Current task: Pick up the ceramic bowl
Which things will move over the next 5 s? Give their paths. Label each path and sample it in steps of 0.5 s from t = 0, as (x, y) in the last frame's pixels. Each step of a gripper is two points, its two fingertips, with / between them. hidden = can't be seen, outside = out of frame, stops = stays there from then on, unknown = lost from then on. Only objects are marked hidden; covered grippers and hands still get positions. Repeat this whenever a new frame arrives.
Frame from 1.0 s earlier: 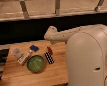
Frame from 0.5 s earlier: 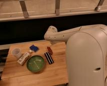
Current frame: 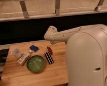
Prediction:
green ceramic bowl: (36, 64) (36, 64) (36, 64) (36, 64) (36, 64) (36, 64) (36, 64) (36, 64) (36, 64) (34, 65) (33, 64)
robot's right gripper: (50, 46)/(60, 42) (50, 46)/(60, 42) (50, 46)/(60, 42) (49, 48)/(59, 44) (42, 55)/(52, 50) (36, 58)/(46, 51) (35, 58)/(44, 52) (33, 60)/(41, 55) (32, 61)/(40, 56) (35, 60)/(39, 58) (37, 58)/(38, 58)

